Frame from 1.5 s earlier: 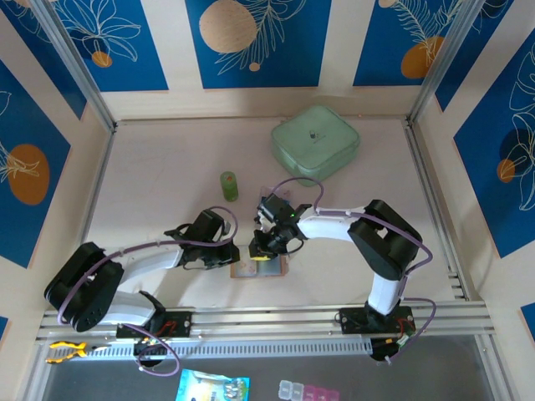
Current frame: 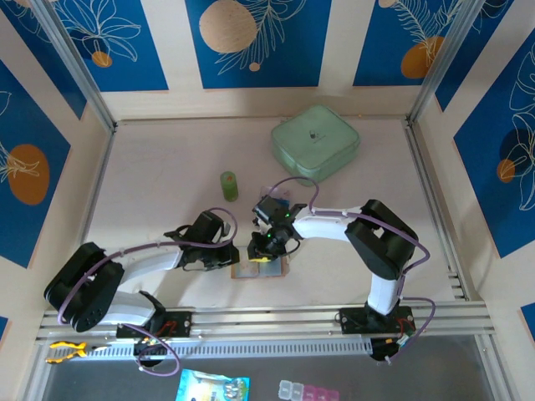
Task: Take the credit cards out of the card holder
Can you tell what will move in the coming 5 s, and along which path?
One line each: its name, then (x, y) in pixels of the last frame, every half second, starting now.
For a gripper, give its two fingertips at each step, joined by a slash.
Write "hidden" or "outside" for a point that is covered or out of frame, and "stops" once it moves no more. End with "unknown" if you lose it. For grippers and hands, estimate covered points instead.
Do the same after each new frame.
pale pink credit card: (247, 262) (247, 262) (247, 262) (247, 262) (247, 262) (247, 262) (247, 262) (246, 262) (246, 261) (254, 260) (263, 258)
robot's right gripper: (257, 247)/(263, 248) (260, 246)/(266, 246) (258, 245)/(264, 246) (259, 246)/(265, 247) (259, 249)/(264, 249) (260, 249)/(262, 250) (260, 249)/(262, 250) (257, 248)/(259, 249) (256, 248)/(257, 248) (264, 245)/(265, 245) (273, 242)/(274, 243)

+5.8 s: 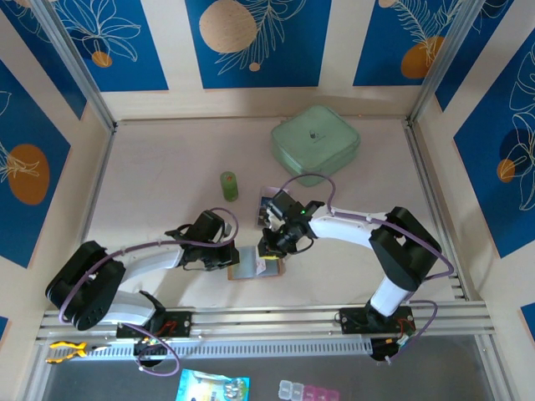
pale pink credit card: (262, 259) (268, 249) (274, 238) (278, 217) (279, 189) (279, 183) (280, 188) (278, 192) stops
robot's right gripper: (266, 245)/(269, 246) (269, 248)/(270, 248) (277, 232)/(277, 232) (298, 208)/(299, 208) (297, 180)/(298, 179) (293, 176)/(293, 175) (295, 179)/(296, 176) (297, 175)/(299, 172) (292, 203)/(292, 202) (264, 231)/(268, 231) (246, 245)/(250, 245)

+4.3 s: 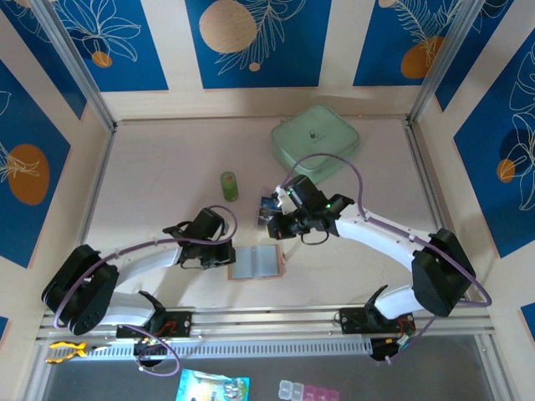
robot's left gripper: (237, 253)/(237, 253) (234, 256)/(235, 256) (234, 256)/(234, 256) (234, 256)/(234, 256) (222, 242)/(228, 241) (177, 225)/(206, 220) (148, 200)/(178, 195) (146, 191)/(176, 187) (153, 187)/(182, 185) stops
robot's right gripper: (275, 221)/(276, 221) (252, 243)/(259, 243) (243, 250)/(248, 251) (248, 249)/(252, 249) (271, 220)/(287, 221) (335, 200)/(362, 209) (359, 190)/(386, 199) (357, 178)/(385, 184) stops

